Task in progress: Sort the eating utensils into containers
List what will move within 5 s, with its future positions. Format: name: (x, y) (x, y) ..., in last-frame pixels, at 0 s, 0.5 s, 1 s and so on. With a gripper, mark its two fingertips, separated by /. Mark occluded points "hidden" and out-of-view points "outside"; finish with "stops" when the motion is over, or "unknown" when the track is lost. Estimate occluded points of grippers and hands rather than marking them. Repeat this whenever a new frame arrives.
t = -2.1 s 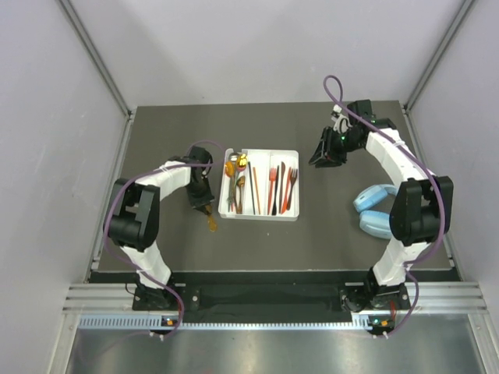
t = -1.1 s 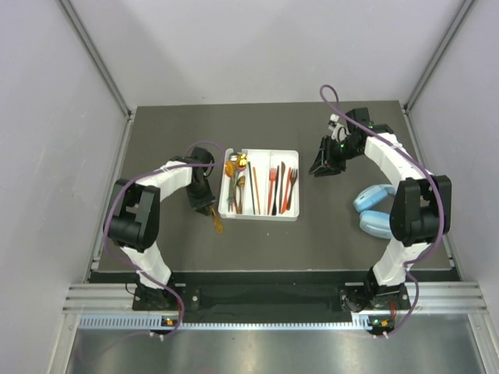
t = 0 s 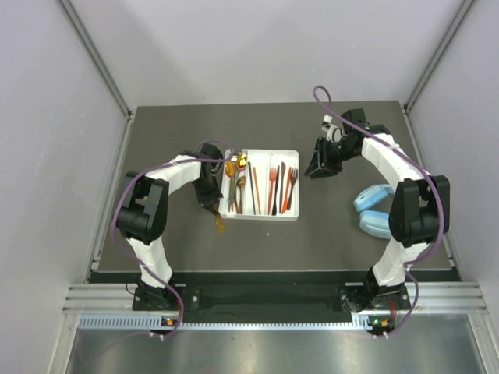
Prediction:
gold knife: (214, 205) (210, 201) (204, 196) (203, 195) (203, 195) (205, 196) (211, 199) stops
robot's left gripper: (216, 212)/(216, 212) (214, 210)/(214, 210) (207, 199)/(207, 199) (202, 209)/(203, 208) (198, 190)/(203, 188) (197, 193)/(203, 190) (206, 206)/(206, 206) (204, 217)/(210, 215) (200, 206)/(207, 204) (207, 197)/(214, 195) (212, 206)/(219, 205)
robot's right gripper: (304, 175)/(310, 177) (270, 185)/(274, 185) (241, 211)/(246, 208) (250, 209)/(255, 207) (273, 204)/(279, 202) (284, 204)/(289, 204) (288, 202)/(293, 201) (290, 204)/(295, 203) (292, 200)/(297, 199) (296, 207)/(302, 206) (296, 209)/(302, 209)

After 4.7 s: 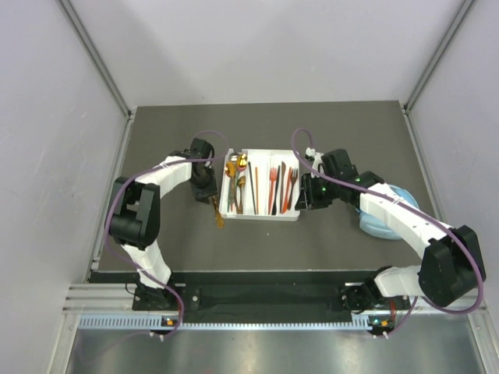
gold knife: (214, 200) (214, 200) (218, 206) (226, 222) (227, 227) (227, 228) (227, 228) (228, 226) (236, 231) (253, 242) (256, 243)
robot's left gripper: (210, 202)/(217, 200) (213, 207)/(217, 206) (218, 217)/(218, 217) (236, 250)/(236, 250) (232, 225)/(235, 225) (174, 204)/(177, 202) (144, 203)/(147, 200) (142, 203)/(145, 200) (144, 202)/(147, 199) (148, 201)/(151, 199) (150, 203)/(152, 200)
robot's right gripper: (296, 207)/(302, 207) (296, 209)/(302, 208) (296, 209)/(301, 209) (289, 217)/(295, 215) (270, 241)/(278, 235) (233, 254)/(242, 245) (225, 244)/(234, 234) (231, 240)/(234, 237) (241, 242)/(243, 240) (264, 249)/(265, 247) (269, 246)/(269, 246)

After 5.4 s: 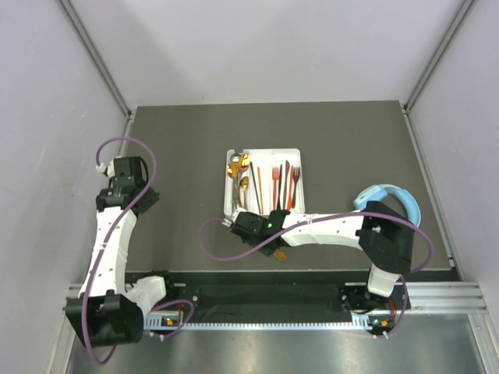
gold knife: (256, 243) (256, 243) (253, 244) (253, 244) (253, 244) (251, 245) (250, 245) (250, 246) (249, 246) (248, 247) (245, 248)
robot's right gripper: (267, 247)/(270, 242) (260, 251)/(265, 242) (259, 245)/(259, 245) (252, 248)/(256, 241) (253, 243)/(253, 243) (253, 244)/(253, 244) (258, 247)/(263, 240) (259, 251)/(263, 244) (260, 251)/(261, 250) (253, 258)/(257, 251) (251, 254)/(253, 251)

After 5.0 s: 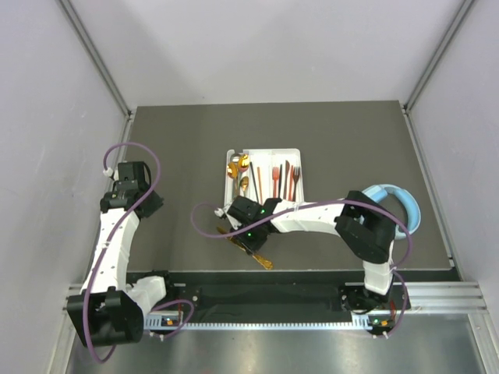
robot's left gripper: (156, 208)/(158, 206) (156, 209)/(158, 207) (156, 208)/(158, 206) (156, 208)/(158, 206) (156, 209)/(159, 207) (157, 209)/(159, 207) (191, 217)/(194, 215) (224, 251)/(228, 250) (236, 249)/(240, 248) (240, 243)/(244, 242) (226, 231)/(230, 229)
robot's right gripper: (251, 254)/(253, 251) (251, 253)/(253, 251) (253, 251)/(253, 251) (254, 249)/(254, 249) (263, 246)/(263, 246) (263, 247)/(268, 241) (275, 243)/(283, 235) (280, 260)/(289, 252) (280, 265)/(289, 257) (282, 259)/(284, 257) (274, 264)/(279, 259)

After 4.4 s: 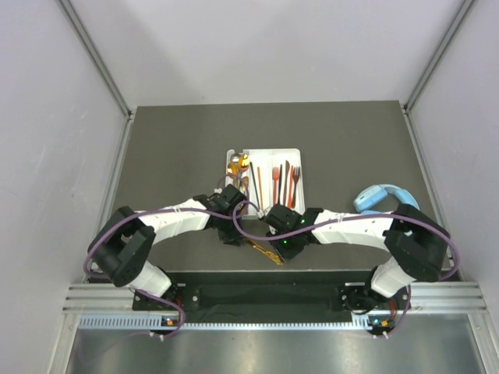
gold knife: (254, 245) (249, 244) (244, 244) (240, 244) (236, 244) stops
robot's left gripper: (241, 244)/(245, 243) (227, 232)/(231, 231) (215, 229)/(219, 227) (203, 230)/(208, 227) (197, 236)/(204, 232) (194, 239)/(200, 235) (181, 236)/(187, 232) (173, 223)/(179, 218) (169, 223)/(175, 218) (158, 222)/(164, 216) (152, 221)/(160, 214)
robot's right gripper: (282, 259)/(286, 256) (274, 264)/(280, 259) (263, 267)/(266, 263) (250, 266)/(254, 261) (243, 266)/(247, 261) (242, 267)/(246, 262) (241, 267)/(246, 262) (236, 262)/(243, 257) (231, 249)/(238, 244) (235, 249)/(238, 247) (238, 247)/(238, 247)

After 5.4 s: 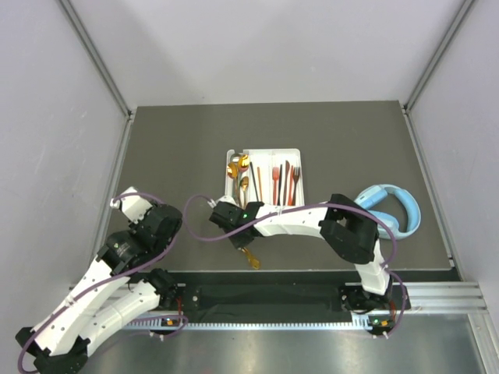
gold knife: (237, 242) (247, 242) (252, 242) stops
robot's left gripper: (162, 223)/(170, 217) (161, 222)/(169, 216) (161, 222)/(170, 216) (167, 225)/(177, 217) (178, 210)/(186, 203) (162, 180)/(169, 172) (167, 191)/(174, 184) (167, 196)/(174, 189) (168, 200)/(174, 194) stops
robot's right gripper: (242, 242)/(243, 242) (253, 239)/(253, 239) (251, 237)/(251, 237) (270, 240)/(276, 234) (259, 218)/(268, 212) (252, 225)/(263, 217) (263, 248)/(273, 239) (252, 249)/(262, 237) (249, 245)/(257, 236) stops

